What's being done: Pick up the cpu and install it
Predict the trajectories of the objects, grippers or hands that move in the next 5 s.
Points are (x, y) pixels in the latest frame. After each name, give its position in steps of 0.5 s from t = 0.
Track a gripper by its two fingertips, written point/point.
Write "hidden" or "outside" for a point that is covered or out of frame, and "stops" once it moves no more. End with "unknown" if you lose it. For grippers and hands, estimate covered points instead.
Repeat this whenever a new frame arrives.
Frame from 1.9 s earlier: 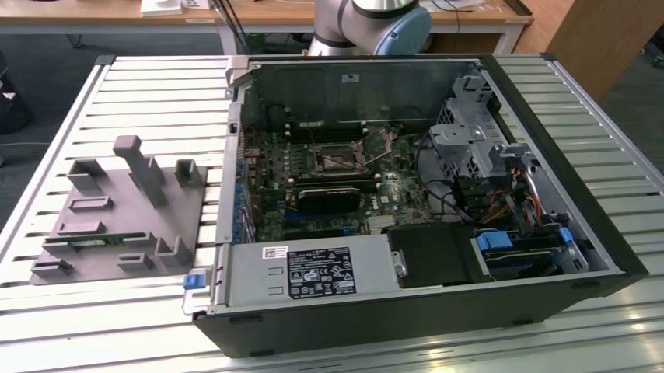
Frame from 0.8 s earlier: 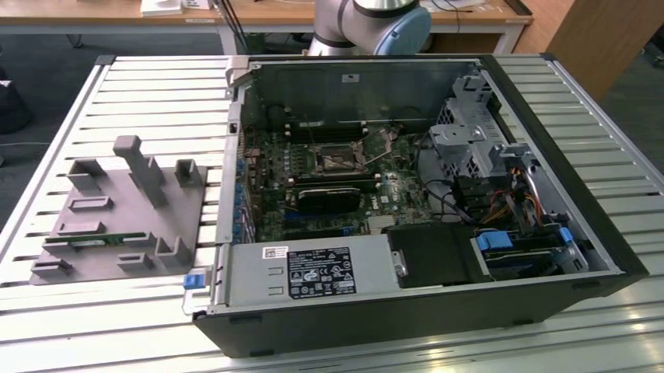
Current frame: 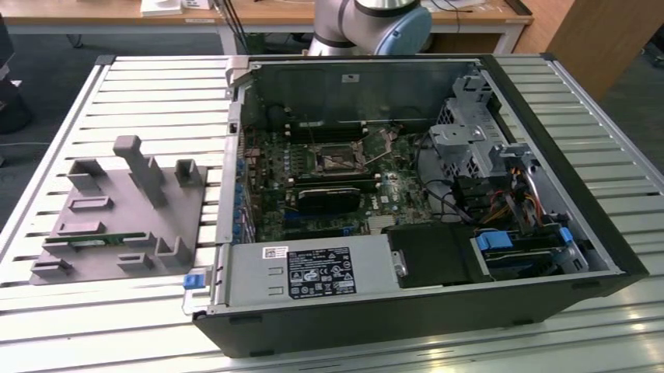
square silver CPU chip: hidden (0, 97) (2, 97) (5, 97) (9, 97) (13, 97) (17, 97) (21, 96) (25, 96) (30, 96) (34, 96)
gripper: (21, 152)/outside (29, 151)/outside (36, 150)/outside (44, 149)/(1, 152) (49, 149)/(7, 152) (53, 148)/(11, 151) (57, 148)/(15, 151) (61, 148)/(19, 150) (64, 147)/(23, 150) (68, 147)/(26, 150) (71, 147)/(29, 149)

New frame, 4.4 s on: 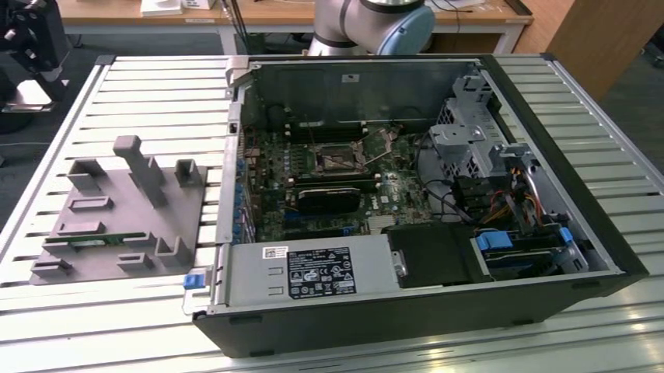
square silver CPU chip: (29, 96) (33, 96) (37, 96) (42, 95) (47, 95) (52, 95) (57, 95) (62, 95) (67, 94) (73, 94) (79, 94)
gripper: (67, 147)/(25, 150) (70, 147)/(29, 149) (74, 146)/(33, 149) (79, 146)/(38, 148) (83, 145)/(42, 148) (87, 145)/(46, 147) (92, 145)/(50, 147) (97, 144)/(56, 146) (102, 143)/(61, 146) (107, 143)/(66, 145) (112, 142)/(71, 145)

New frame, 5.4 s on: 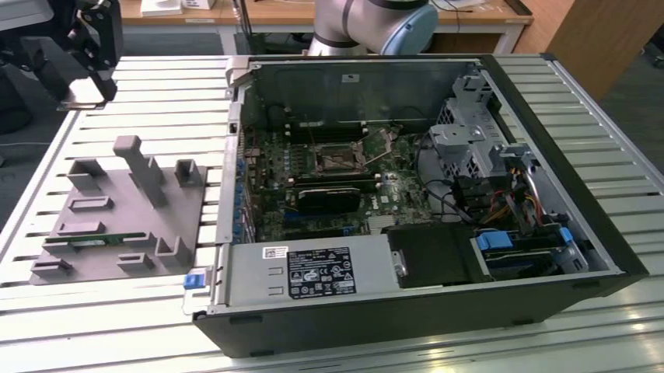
square silver CPU chip: (83, 94) (88, 94) (93, 94) (96, 94) (99, 94) (103, 93) (107, 93) (112, 93) (117, 93) (124, 93) (130, 93)
gripper: (115, 142)/(75, 145) (120, 142)/(79, 144) (124, 141)/(83, 144) (126, 141)/(86, 143) (129, 141)/(89, 143) (134, 140)/(93, 143) (138, 140)/(98, 142) (143, 139)/(103, 142) (148, 139)/(108, 141) (154, 138)/(114, 140) (159, 137)/(120, 140)

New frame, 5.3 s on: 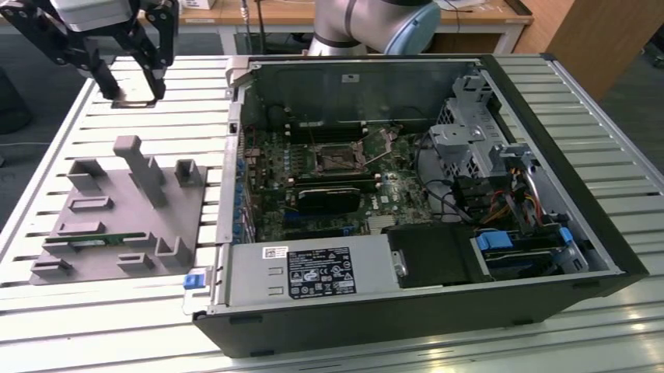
square silver CPU chip: (134, 93) (139, 93) (145, 92) (150, 92) (156, 92) (162, 92) (168, 91) (173, 91) (178, 91) (184, 91) (189, 91)
gripper: (163, 137)/(123, 139) (167, 137)/(128, 139) (172, 136)/(133, 138) (178, 135)/(138, 138) (183, 135)/(144, 137) (189, 134)/(149, 137) (194, 134)/(155, 136) (199, 133)/(160, 136) (204, 133)/(165, 135) (209, 132)/(170, 135) (214, 132)/(175, 134)

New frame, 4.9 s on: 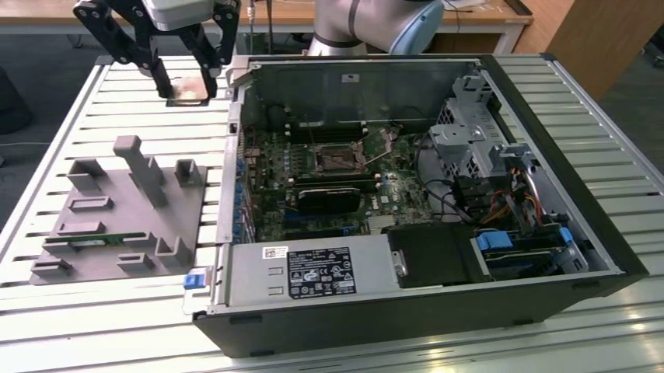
square silver CPU chip: (188, 91) (193, 91) (199, 91) (204, 90) (209, 90) (214, 90) (221, 90) (230, 89) (239, 89) (247, 89) (252, 89)
gripper: (213, 132)/(174, 134) (218, 131)/(179, 134) (224, 131)/(185, 133) (229, 130)/(190, 132) (233, 130)/(194, 132) (238, 129)/(199, 132) (245, 128)/(206, 131) (253, 128)/(215, 130) (263, 127)/(225, 129) (270, 126)/(232, 128) (274, 125)/(236, 128)

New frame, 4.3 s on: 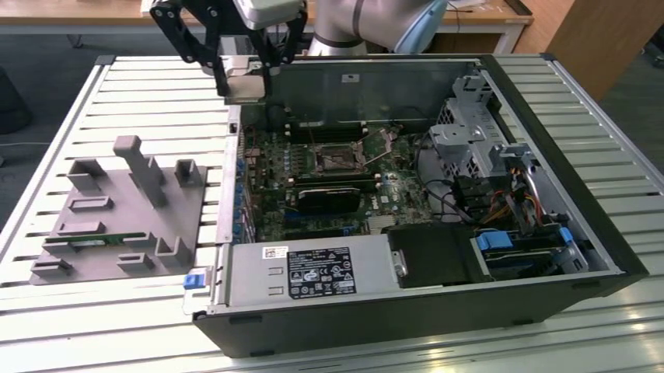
square silver CPU chip: (245, 89) (250, 89) (255, 89) (259, 89) (264, 89) (268, 89) (273, 89) (278, 89) (283, 89) (288, 89) (294, 89)
gripper: (267, 126)/(229, 128) (272, 125)/(235, 128) (276, 125)/(239, 127) (281, 125)/(243, 127) (285, 124)/(247, 127) (289, 124)/(252, 126) (294, 123)/(256, 126) (298, 123)/(261, 125) (303, 122)/(266, 125) (309, 122)/(272, 124) (314, 121)/(277, 123)

